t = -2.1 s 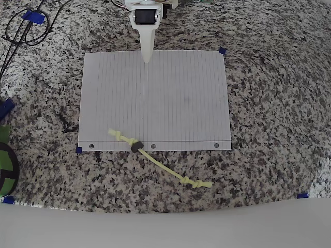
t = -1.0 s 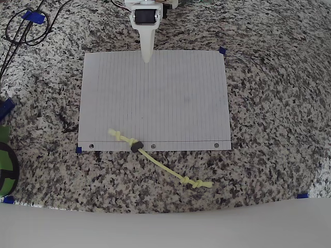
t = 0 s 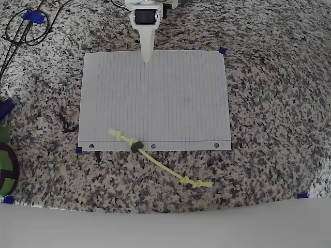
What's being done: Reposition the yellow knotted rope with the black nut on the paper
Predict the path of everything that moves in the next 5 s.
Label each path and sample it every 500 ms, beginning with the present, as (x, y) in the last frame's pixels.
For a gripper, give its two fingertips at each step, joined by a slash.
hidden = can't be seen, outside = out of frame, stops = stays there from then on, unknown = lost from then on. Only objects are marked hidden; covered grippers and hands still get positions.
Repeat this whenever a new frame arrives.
yellow knotted rope with black nut: (157, 162) (157, 162) (157, 162) (157, 162) (157, 162) (157, 162) (157, 162) (157, 162) (156, 161) (153, 159) (150, 157)
white robot gripper: (147, 61)/(146, 63) (150, 63)/(149, 64) (146, 84)/(145, 85) (136, 104)/(132, 109) (124, 116)/(116, 126) (115, 126)/(104, 139) (117, 128)/(107, 142) (118, 129)/(110, 144) (118, 130)/(112, 144) (116, 128)/(110, 140) (113, 126)/(107, 140)

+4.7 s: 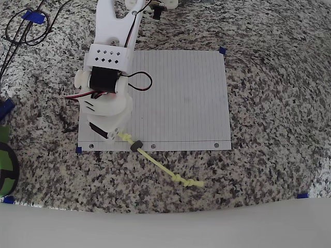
yellow knotted rope with black nut: (152, 159) (149, 156) (147, 155) (146, 154) (146, 154) (146, 154) (145, 154) (140, 149) (103, 140) (76, 122) (69, 99)
white robot gripper: (115, 127)/(109, 139) (112, 125)/(105, 140) (112, 122)/(103, 140) (116, 121)/(108, 138) (113, 121)/(105, 137) (108, 120)/(100, 135) (108, 121)/(102, 131) (100, 122)/(96, 129) (65, 115)/(59, 121) (45, 97)/(42, 102) (45, 76)/(48, 81)

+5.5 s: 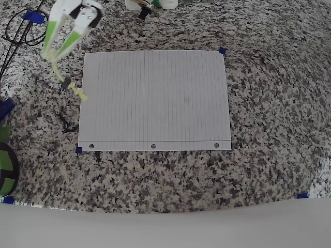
yellow knotted rope with black nut: (62, 75) (97, 67) (124, 71) (133, 72) (138, 80) (140, 83) stops
white robot gripper: (45, 55)/(54, 59) (117, 63)/(129, 63) (156, 68)/(165, 64) (167, 67)/(183, 61) (158, 66)/(176, 63) (138, 61)/(152, 64) (112, 63)/(119, 69) (99, 73)/(102, 80) (95, 81)/(96, 90) (99, 78)/(101, 90) (101, 78)/(104, 88)

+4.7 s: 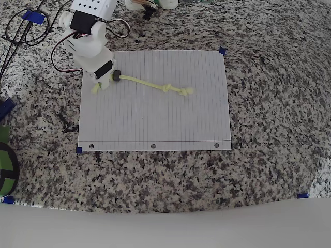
yellow knotted rope with black nut: (140, 83) (140, 83) (140, 83) (139, 82) (139, 82) (107, 83) (72, 65) (76, 46) (83, 46) (98, 52) (115, 61)
white robot gripper: (101, 78)/(104, 89) (101, 78)/(104, 88) (103, 78)/(106, 87) (102, 78)/(104, 86) (100, 78)/(102, 85) (71, 71)/(71, 78) (43, 46)/(46, 52) (45, 23)/(55, 29) (68, 29)/(79, 32) (89, 38)/(100, 38) (109, 48)/(121, 46)

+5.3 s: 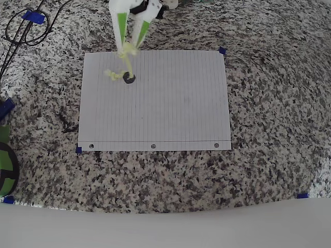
yellow knotted rope with black nut: (126, 66) (139, 69) (144, 70) (149, 78) stops
white robot gripper: (122, 54)/(133, 51) (163, 61)/(171, 56) (180, 61)/(185, 56) (188, 59)/(204, 54) (173, 59)/(185, 56) (151, 60)/(157, 60) (141, 60)/(141, 61) (145, 59)/(144, 60) (150, 58)/(150, 59) stops

